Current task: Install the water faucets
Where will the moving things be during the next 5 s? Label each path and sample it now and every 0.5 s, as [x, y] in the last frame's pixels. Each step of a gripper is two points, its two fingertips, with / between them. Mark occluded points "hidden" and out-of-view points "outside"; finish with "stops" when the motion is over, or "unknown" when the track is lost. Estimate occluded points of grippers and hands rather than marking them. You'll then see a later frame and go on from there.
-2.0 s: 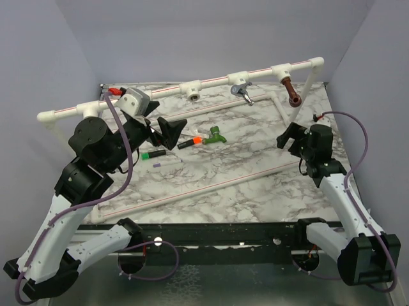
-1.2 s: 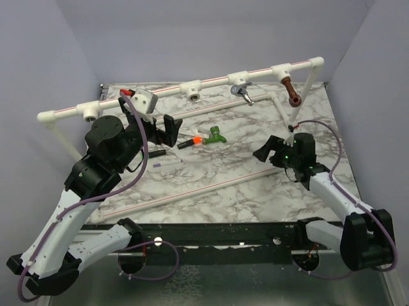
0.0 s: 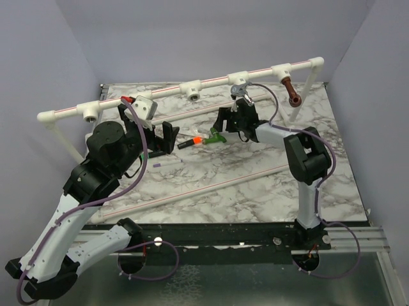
green faucet: [215, 136] [215, 136] [217, 138] [222, 144] [225, 154] [220, 169] [214, 172] [209, 173] stops
robot's left gripper: [150, 115]/[177, 127] [150, 120]/[177, 131] [151, 120]/[177, 132] [153, 123]/[179, 133] [163, 138]/[186, 146] [179, 167]/[198, 169] [192, 185]/[207, 183] [198, 183]/[208, 180] [201, 183]/[204, 181] stops
robot's right gripper: [213, 127]/[228, 126] [208, 132]/[220, 130] [212, 132]/[220, 130] [220, 140]/[226, 138] [220, 146]/[226, 145] [215, 162]/[221, 162] [206, 166]/[212, 166] [198, 166]/[205, 165] [198, 166]/[205, 165] [198, 164]/[209, 163] [208, 166]/[223, 160]

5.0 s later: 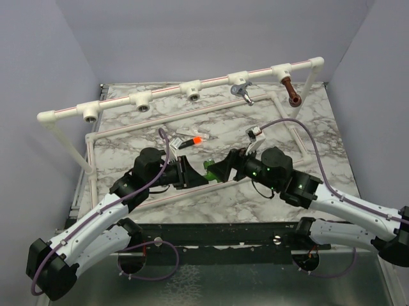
green faucet: [210, 172] [216, 174] [217, 176] [216, 177] [216, 177] [223, 170] [228, 153] [217, 130] [208, 115] hidden hidden
white pipe frame with fittings: [192, 126] [192, 126] [192, 126] [192, 126] [192, 126] [192, 126] [192, 126] [192, 126] [192, 126] [206, 122] [221, 118]
robot's left gripper: [205, 182]/[208, 181] [210, 182]/[211, 184] [210, 185]/[210, 188] [209, 185]/[209, 188] [209, 184]/[208, 188] [207, 162]/[212, 176] [172, 124]/[194, 135] [130, 106]/[161, 111] [113, 107]/[147, 110] stops
robot's right gripper: [209, 166]/[224, 161] [215, 183]/[224, 174] [216, 184]/[218, 175] [216, 184]/[217, 179] [216, 182]/[216, 181] [224, 175]/[225, 173] [231, 161]/[234, 160] [217, 134]/[221, 132] [208, 117]/[212, 115] [218, 106]/[222, 105] [237, 100]/[240, 98]

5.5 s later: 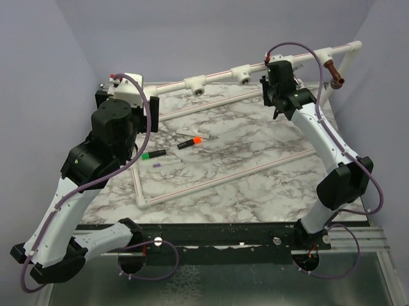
green faucet: hidden hidden [241, 117] [220, 123] [220, 122] [221, 128] [219, 128] [219, 124] [217, 122] [216, 121] [215, 120]
white pipe frame with fittings: [235, 113] [237, 115] [238, 117] [238, 118] [238, 121] [239, 122] [240, 124] stops
robot's left gripper: [116, 105]/[149, 109] [129, 88]/[161, 91] [115, 81]/[140, 77] [112, 88]/[129, 82] [117, 93]/[133, 87] [118, 92]/[136, 86] [120, 96]/[140, 89] [122, 98]/[145, 89] stops
robot's right gripper: [268, 97]/[272, 96] [258, 112]/[262, 111] [240, 123]/[243, 122] [220, 128]/[223, 126] [221, 128]/[224, 126] [223, 133]/[226, 131] [221, 133]/[225, 131] [218, 128]/[222, 126] [217, 127]/[221, 125] [215, 126]/[219, 124] [214, 125]/[219, 123]

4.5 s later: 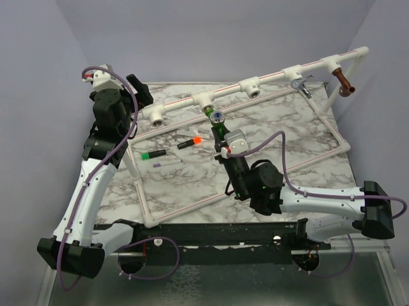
green faucet: [216, 121] [215, 120] [216, 119] [217, 120] [217, 121] [218, 122] [219, 121] [221, 124] [221, 124] [221, 124] [226, 125]
robot's right gripper: [215, 126]/[219, 124] [214, 125]/[219, 123] [213, 124]/[218, 123] [213, 124]/[217, 124] [213, 126]/[217, 127] [212, 127]/[216, 129] [212, 124]/[218, 126] [210, 124]/[216, 125] [209, 123]/[214, 126] stops

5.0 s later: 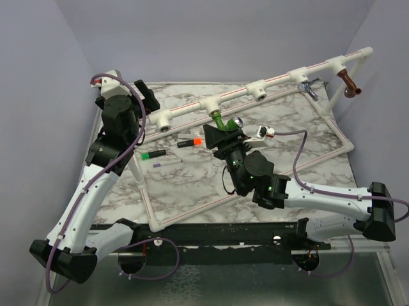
robot's right gripper: [206, 125]/[215, 130] [208, 125]/[219, 131] [213, 125]/[224, 130] [217, 126]/[221, 128] [216, 126]/[218, 129] [216, 125]/[217, 129] [213, 125]/[215, 134] [215, 131]/[222, 139] [230, 145]/[246, 142] [240, 150]/[259, 127] [236, 137]/[245, 117]

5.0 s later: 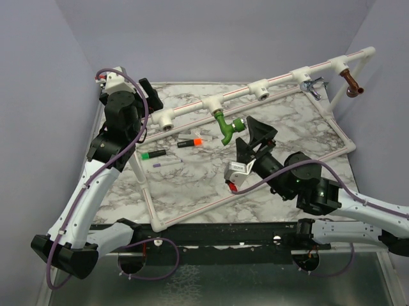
green faucet: [228, 126] [228, 126] [229, 126] [230, 126] [227, 128] [223, 129] [221, 129] [219, 130] [219, 131] [222, 134] [224, 136]
robot's right gripper: [236, 138]/[246, 118] [226, 135]/[230, 117] [225, 131]/[225, 122] [226, 128]/[226, 123] [221, 128]/[225, 123] [218, 126]/[224, 122] [218, 124]/[224, 123] [220, 122]/[223, 125] [222, 123]/[222, 126] [220, 120]/[219, 128] [220, 120]/[219, 131]

